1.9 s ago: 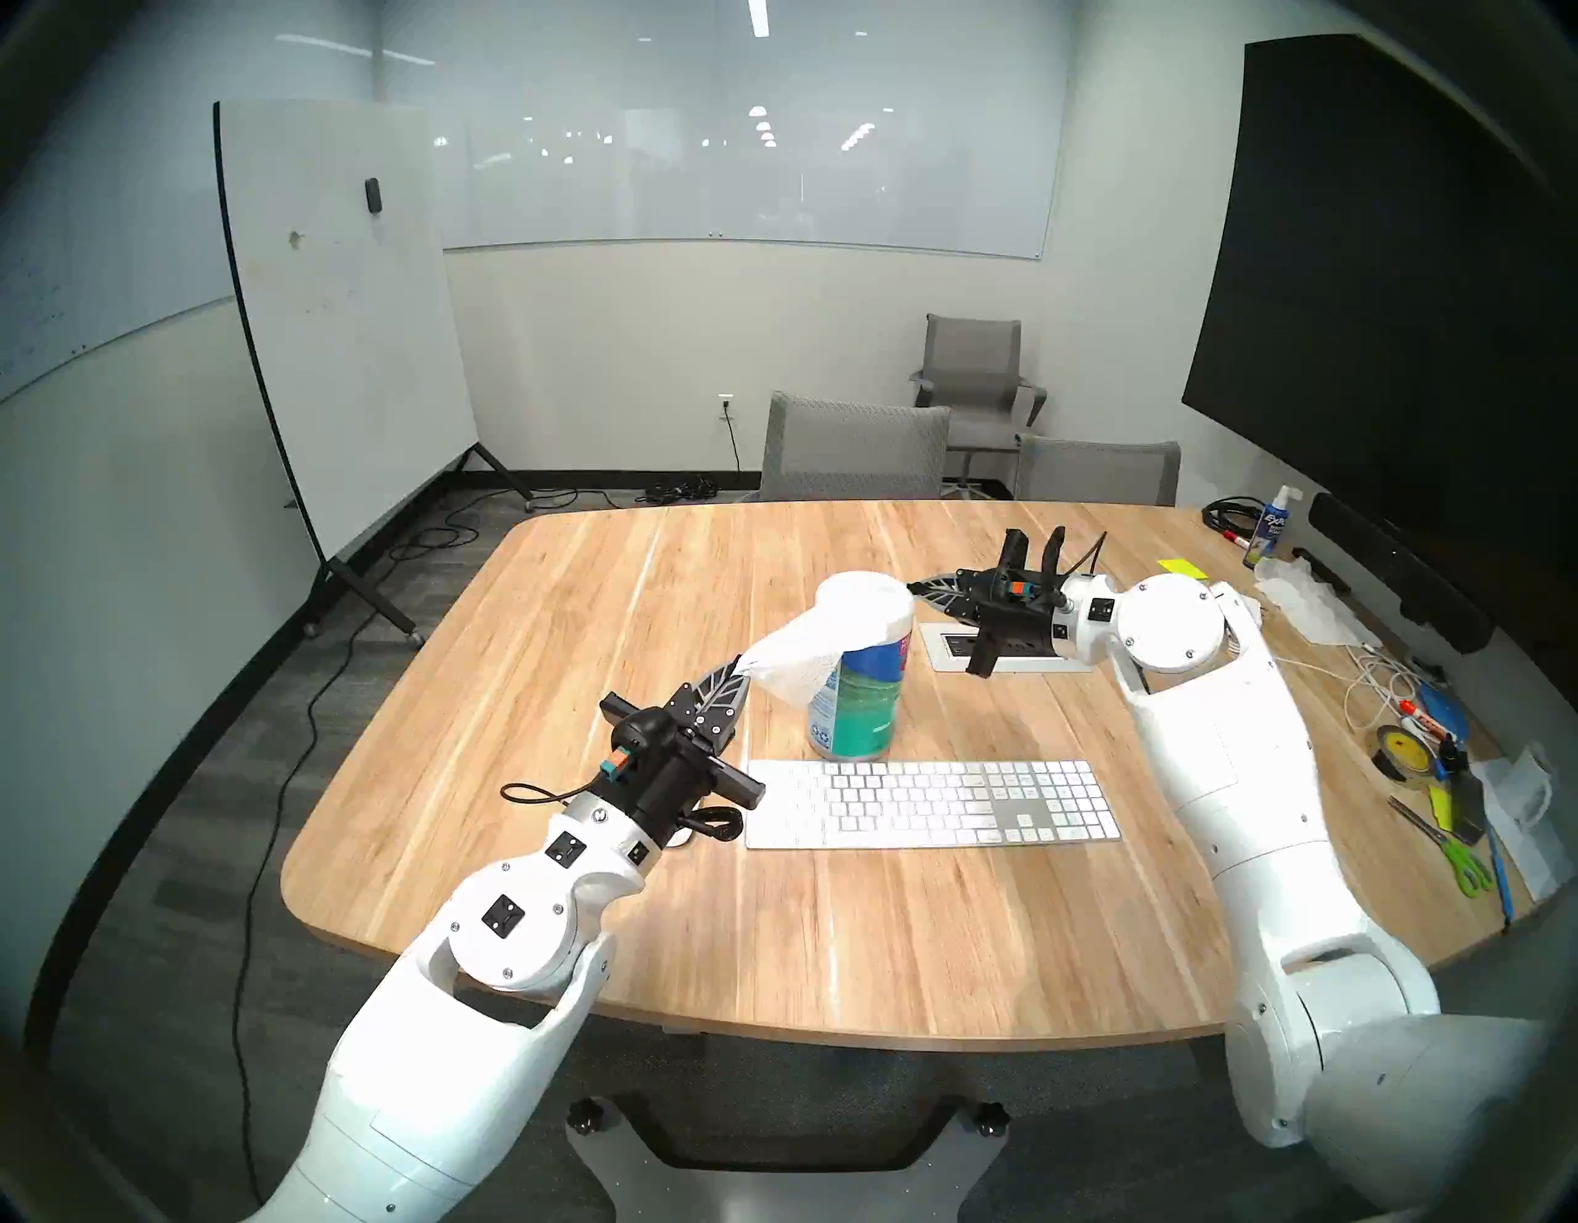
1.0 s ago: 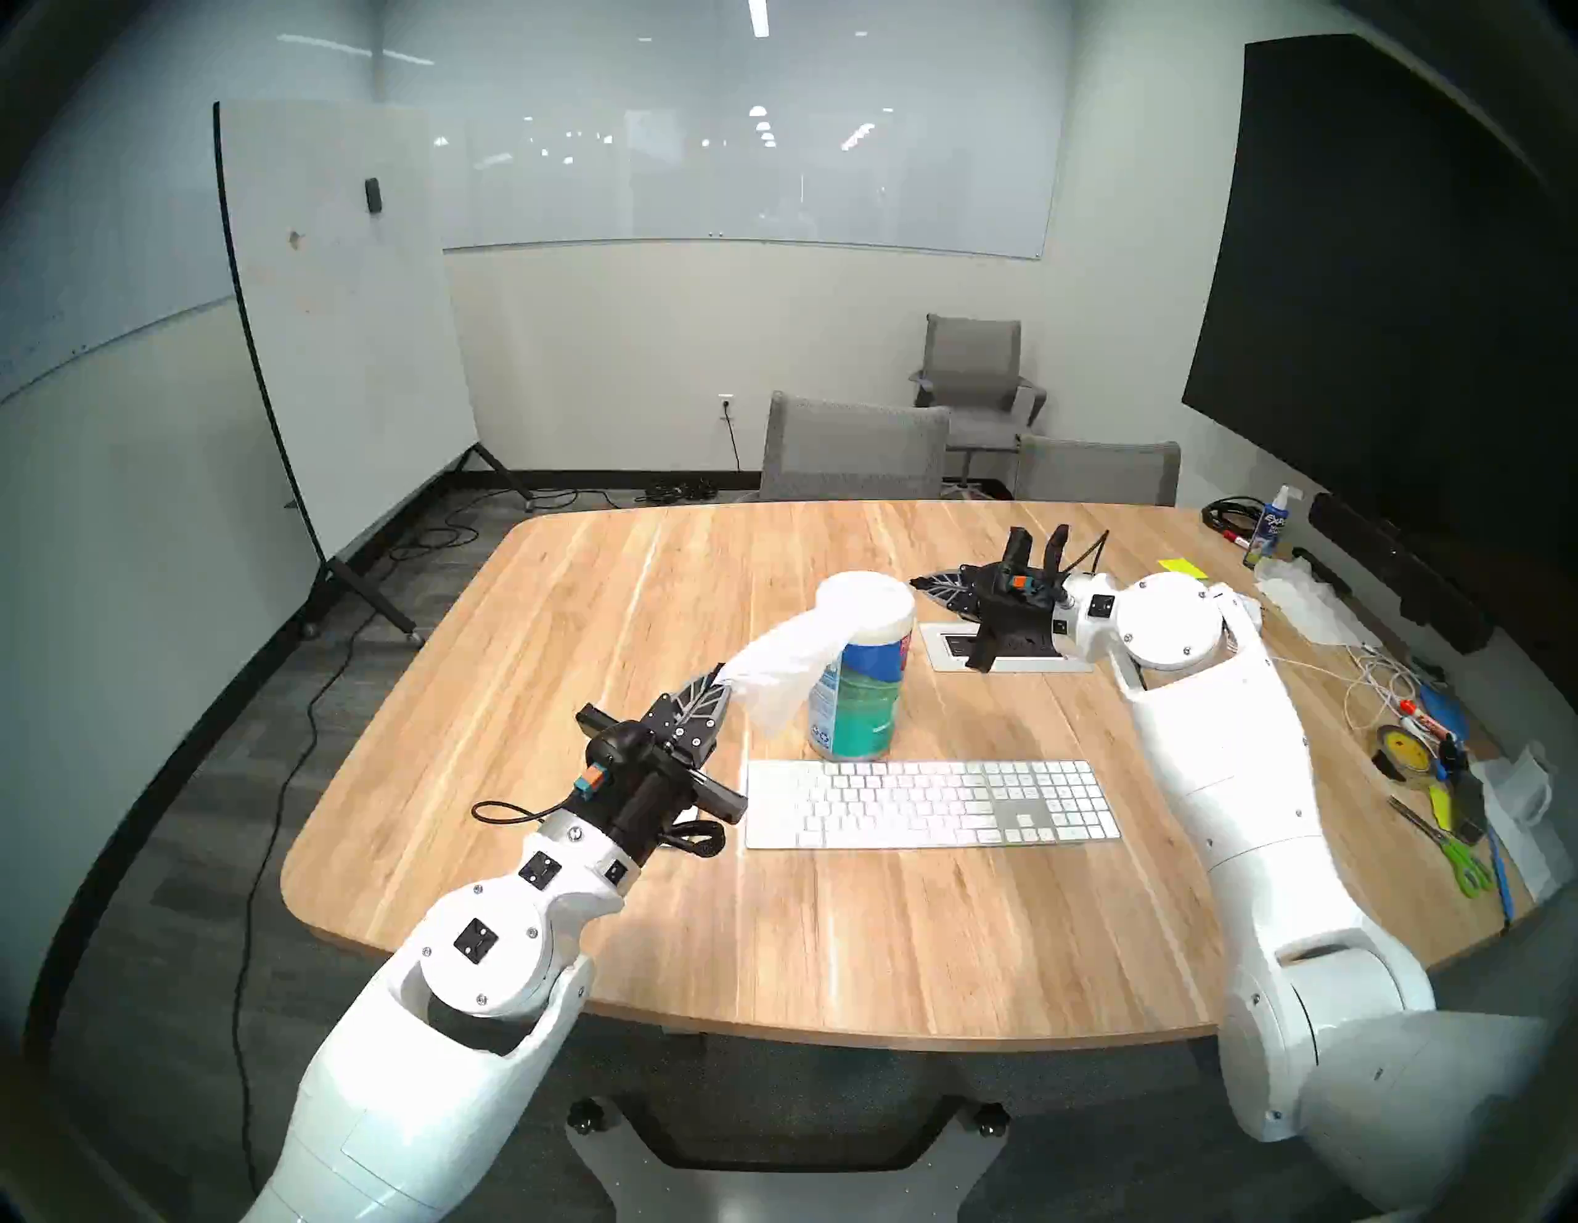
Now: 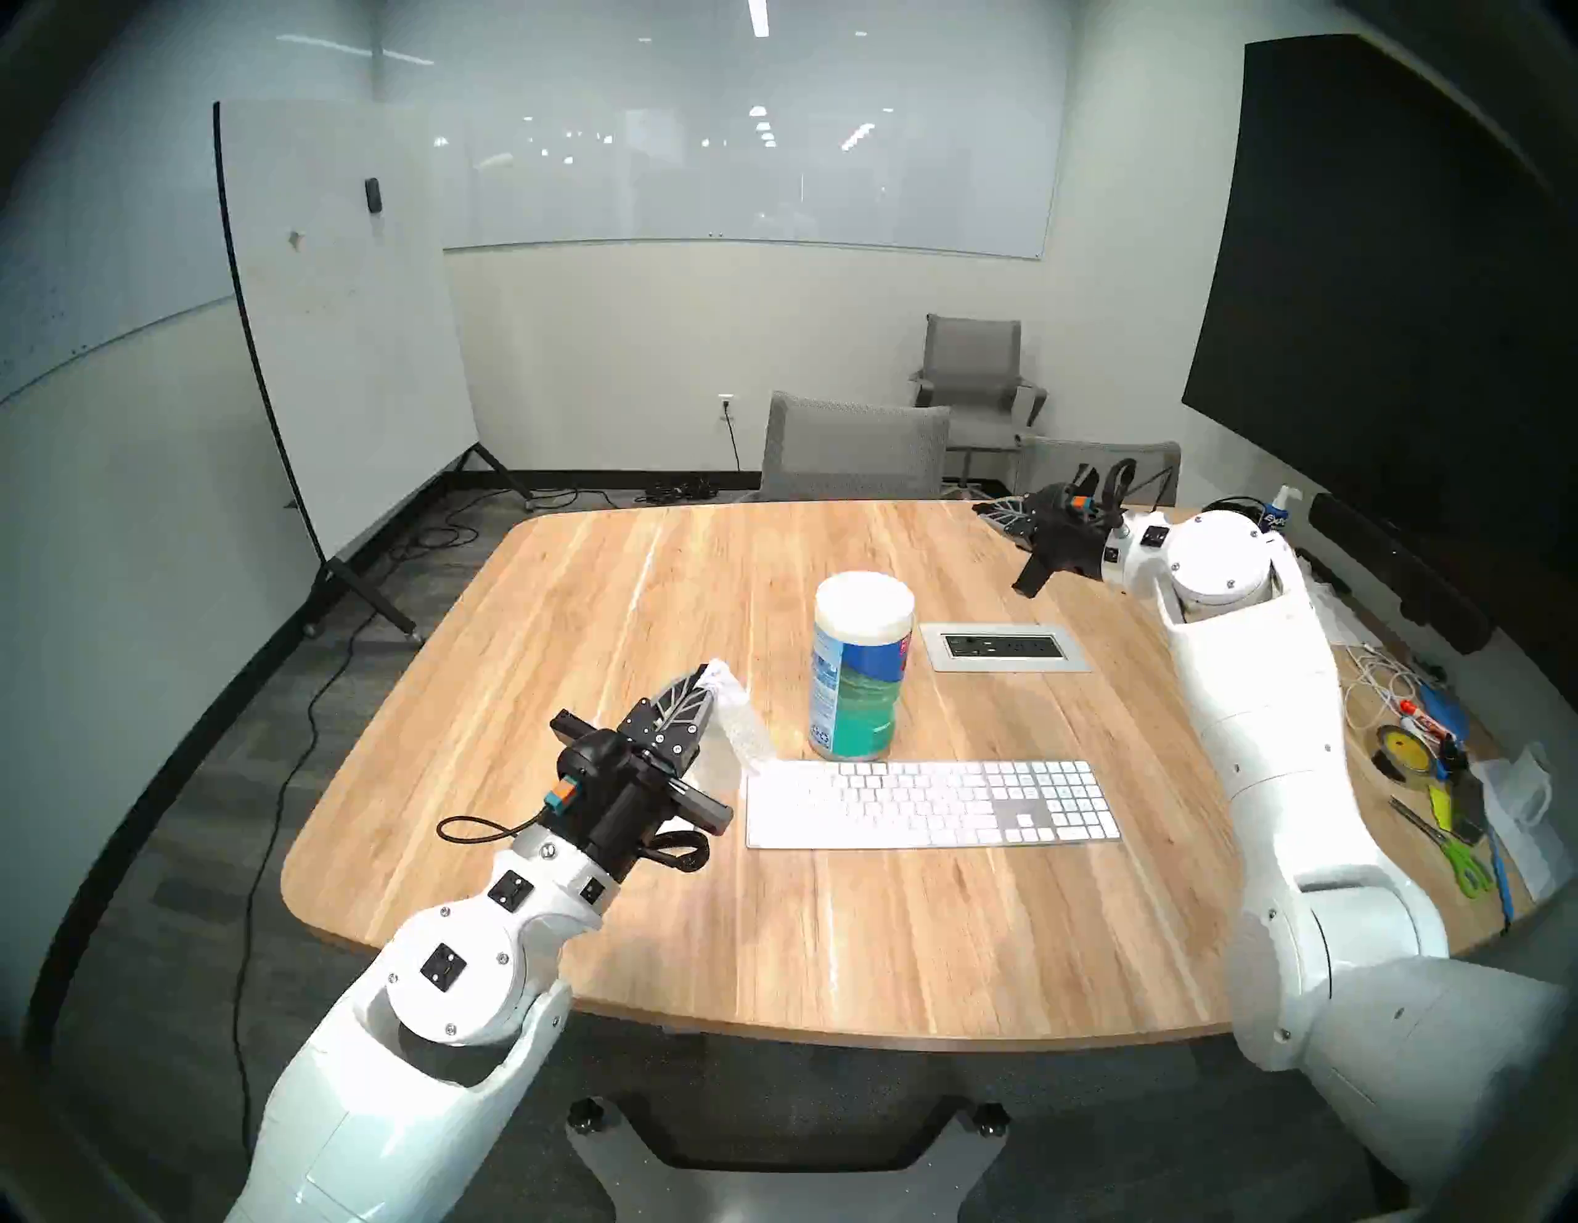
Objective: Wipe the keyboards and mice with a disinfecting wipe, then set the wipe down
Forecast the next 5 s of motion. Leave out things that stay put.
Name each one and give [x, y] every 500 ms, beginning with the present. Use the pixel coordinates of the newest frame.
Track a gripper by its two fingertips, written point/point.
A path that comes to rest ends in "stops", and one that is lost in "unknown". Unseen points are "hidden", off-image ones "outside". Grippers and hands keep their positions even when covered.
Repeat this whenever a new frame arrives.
white disinfecting wipe: [732, 727] [706, 717] [679, 706] [657, 715] [653, 782] [670, 778] [714, 763] [757, 759] [796, 771] [836, 780] [833, 795]
robot's left gripper: [714, 665]/[718, 667] [721, 671]/[724, 673] [690, 630]/[693, 632] [619, 655]/[623, 656] [633, 724]/[636, 725] [672, 719]/[675, 720] [708, 699]/[711, 700] [756, 705]/[759, 706] [812, 721]/[814, 723] [852, 735]/[854, 737] [825, 759]/[828, 760]
robot's right gripper: [983, 506]/[982, 508] [1005, 490]/[1004, 491] stops

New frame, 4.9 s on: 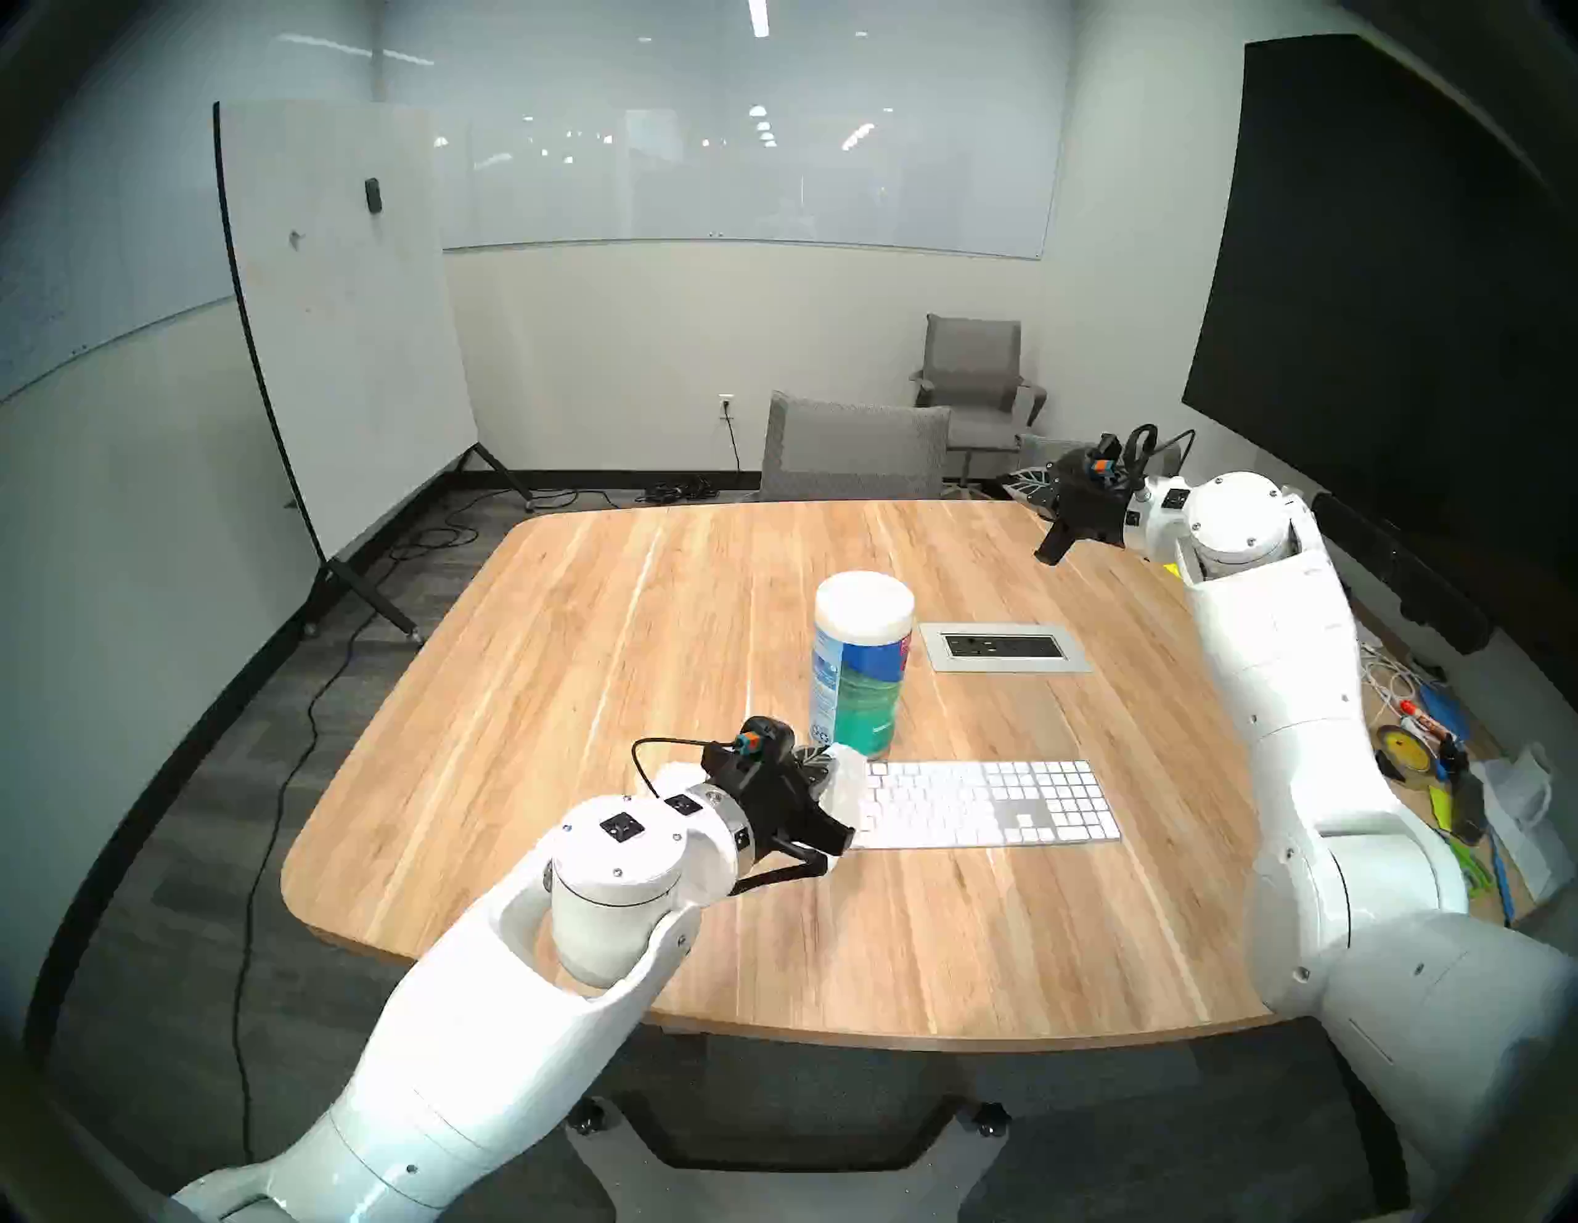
white disinfecting wipe: [836, 792] [821, 811] [830, 811] [833, 813] [847, 812] [870, 808] [893, 805] [915, 802] [935, 797] [953, 793] [972, 788]
robot's left gripper: [836, 749]/[839, 750] [780, 772]/[782, 773] [812, 765]/[815, 766] [801, 787]/[803, 788] [816, 787]/[818, 788] [836, 757]/[838, 758] [897, 773]/[899, 775] [922, 781]/[924, 782] [936, 775]/[938, 776] [958, 766]/[960, 767] [983, 762]/[985, 763]

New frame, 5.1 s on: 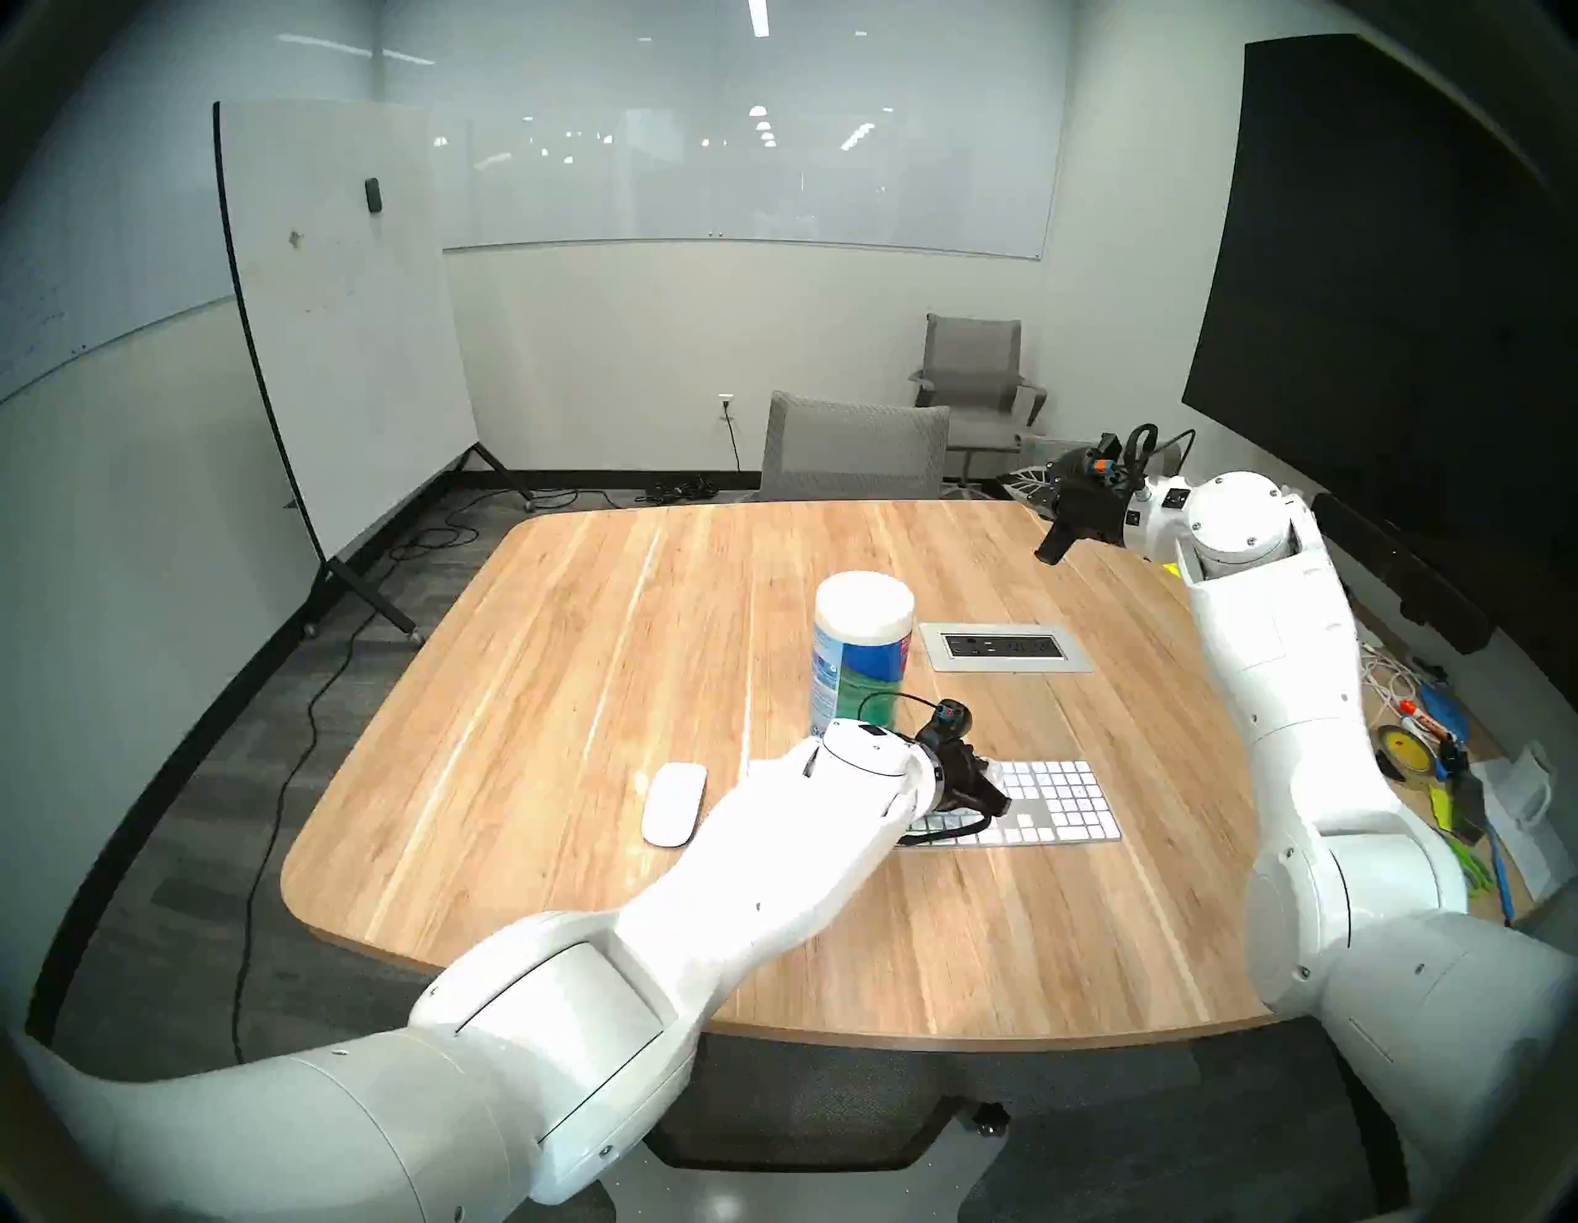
white disinfecting wipe: [976, 787] [997, 784] [1014, 782] [1034, 783] [1062, 792] [1091, 818] [1095, 841] [1082, 851] [1068, 857] [1041, 854] [1007, 853]
robot's left gripper: [989, 762]/[991, 763] [1007, 758]/[1009, 759] [1028, 756]/[1030, 757] [1038, 754]/[1040, 755] [1078, 771]/[1080, 772] [1106, 811]/[1108, 812] [1122, 844]/[1124, 846] [1089, 804]/[1091, 805] [1072, 842]/[1075, 844] [1030, 825]/[1032, 826] [985, 833]/[987, 834]

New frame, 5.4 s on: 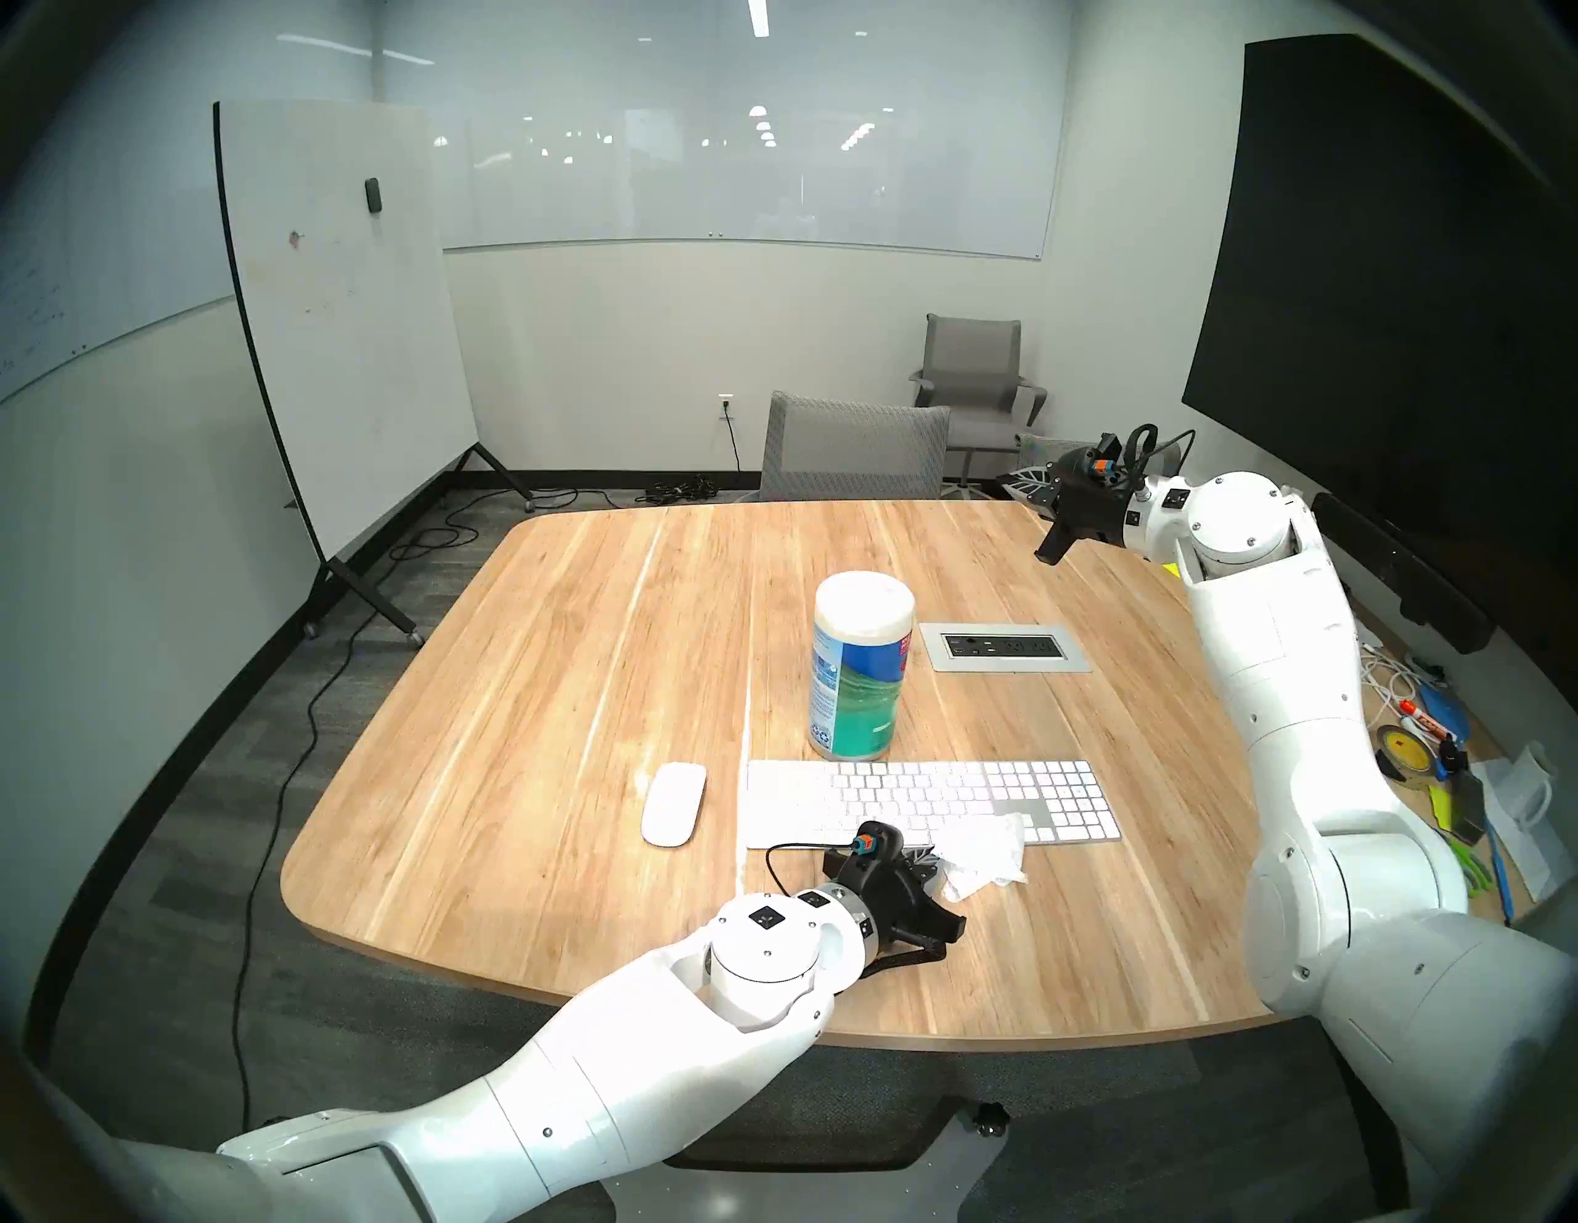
white disinfecting wipe: [979, 853] [933, 851] [892, 836] [870, 854] [853, 848] [837, 842] [838, 841] [842, 838] [846, 832] [853, 830] [861, 820]
robot's left gripper: [942, 850]/[944, 851] [881, 840]/[884, 841] [855, 821]/[857, 822] [815, 862]/[818, 863] [783, 853]/[785, 853] [780, 826]/[782, 827] [794, 837]/[796, 837] [805, 814]/[807, 815] [809, 809]/[811, 809] [830, 800]/[832, 800] [856, 786]/[858, 787]

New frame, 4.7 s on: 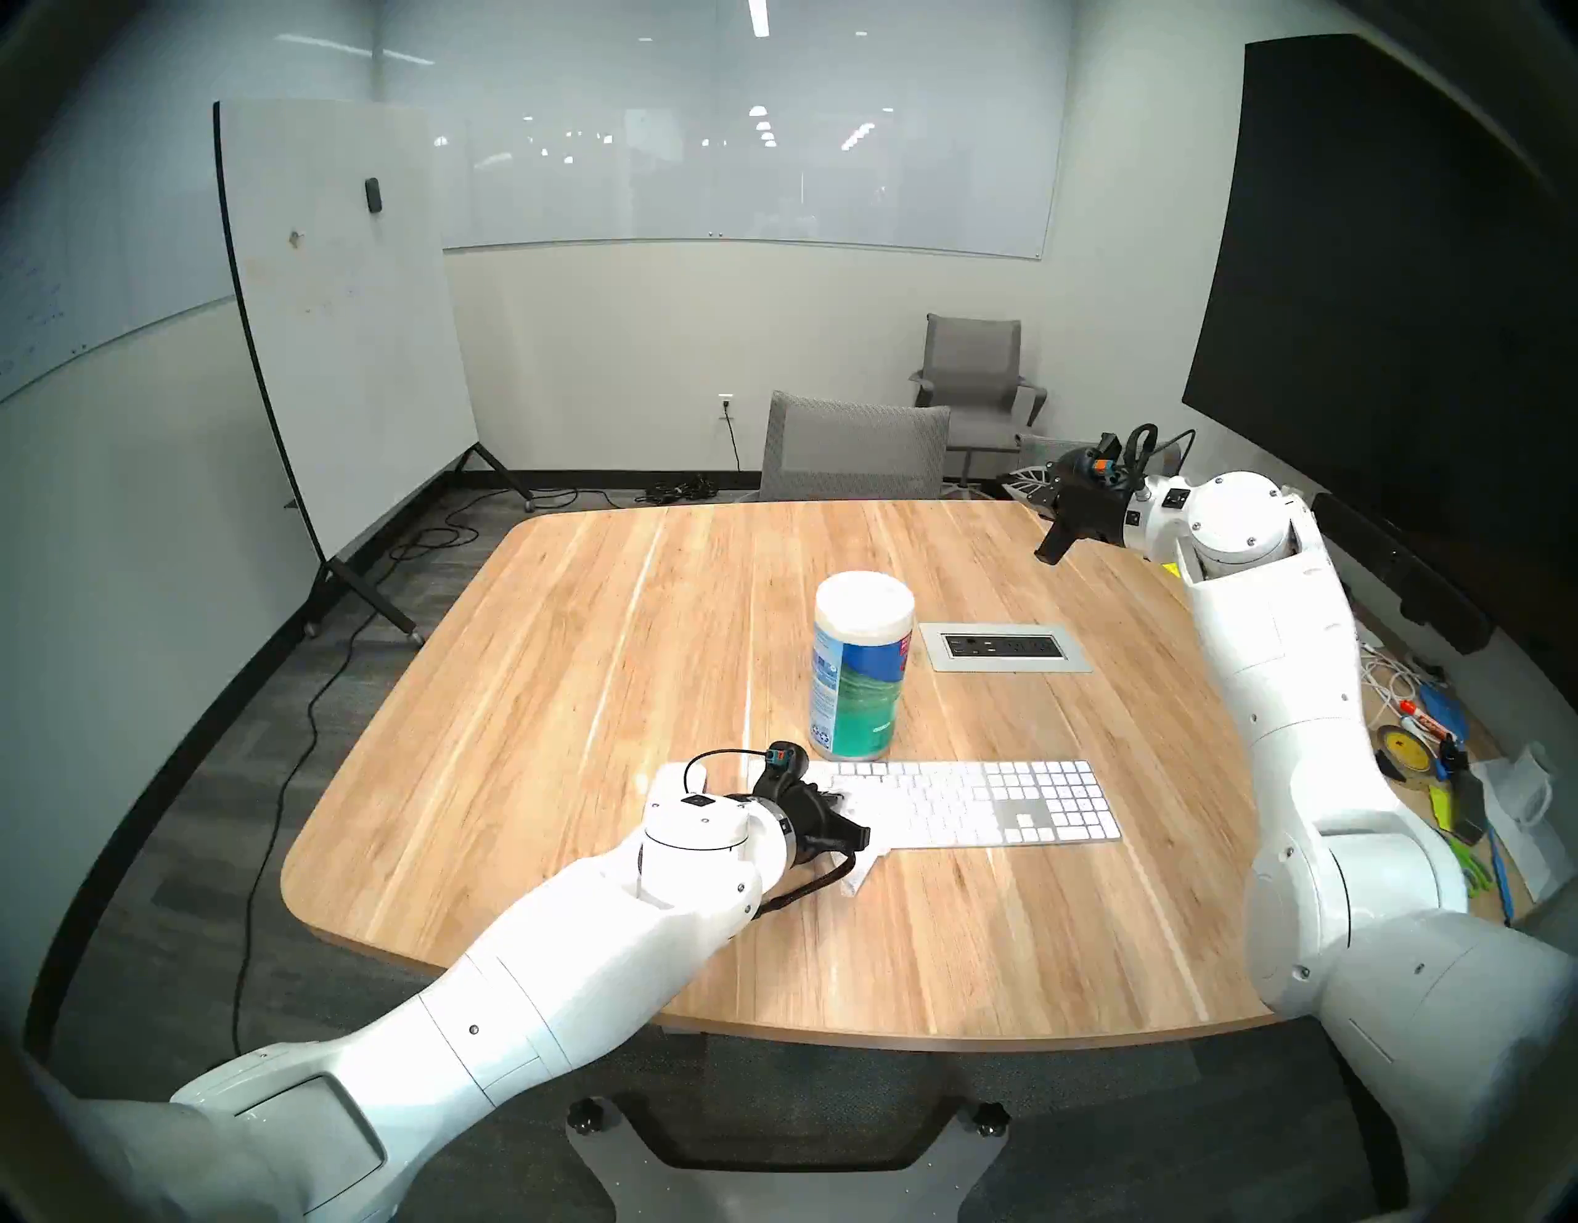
white disinfecting wipe: [856, 828] [864, 815] [873, 802] [886, 806] [890, 826] [871, 817] [836, 809] [807, 815] [806, 801] [890, 762] [983, 734]
robot's left gripper: [838, 795]/[841, 795] [859, 781]/[861, 781] [866, 768]/[868, 768] [893, 754]/[895, 755] [888, 831]/[890, 832] [869, 806]/[871, 806] [853, 796]/[855, 797] [793, 797]/[794, 798] [791, 781]/[792, 782] [879, 715]/[881, 715] [1017, 689]/[1019, 691]

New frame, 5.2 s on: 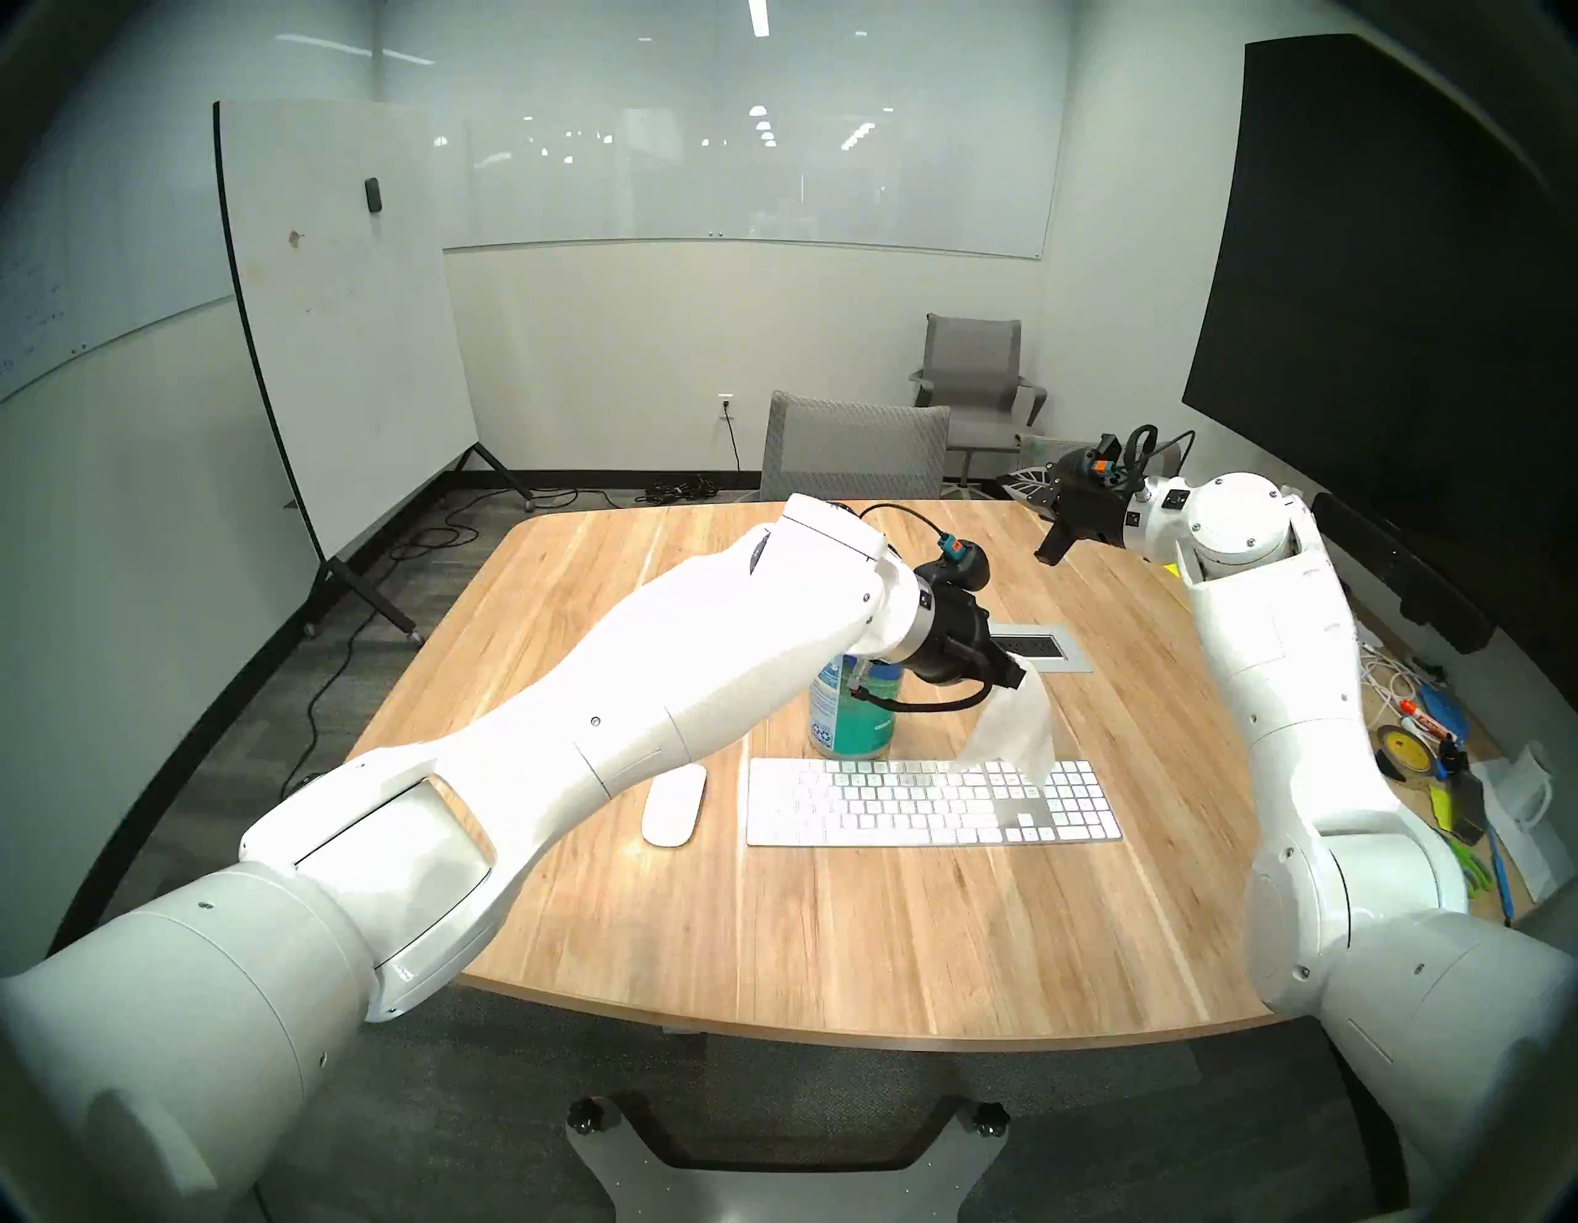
white disinfecting wipe: [1011, 727] [1006, 718] [1026, 768] [1036, 799] [1033, 802] [1036, 807] [1023, 818] [994, 822] [941, 821] [875, 821] [808, 821]
robot's left gripper: [1016, 666]/[1018, 667] [1020, 674]/[1022, 675] [1041, 742]/[1043, 743] [1018, 776]/[1020, 777] [1019, 771]/[1021, 772] [1038, 801]/[1040, 802] [997, 839]/[999, 840] [959, 822]/[961, 823] [913, 830]/[914, 831] [852, 839]/[854, 841] [766, 815]/[768, 816]

